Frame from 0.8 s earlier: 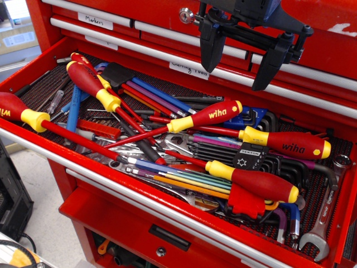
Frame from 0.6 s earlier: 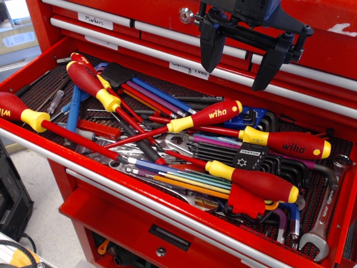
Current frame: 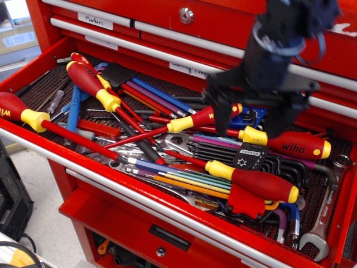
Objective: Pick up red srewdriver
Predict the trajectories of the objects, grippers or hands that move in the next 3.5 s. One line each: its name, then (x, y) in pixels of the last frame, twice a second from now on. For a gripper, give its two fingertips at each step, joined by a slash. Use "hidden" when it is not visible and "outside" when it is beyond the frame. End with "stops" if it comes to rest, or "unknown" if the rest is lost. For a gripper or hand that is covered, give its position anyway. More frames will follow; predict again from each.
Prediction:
red and yellow screwdriver: (241, 177) (241, 177) (241, 177) (242, 176) (241, 176) (237, 177) (237, 169) (230, 136)
black robot gripper: (221, 136)/(270, 138) (226, 161)/(263, 146) (228, 185)/(255, 160) (237, 189)/(256, 166) (241, 193)/(253, 173) (237, 194)/(248, 176) (237, 190)/(250, 172) (234, 161)/(249, 142)

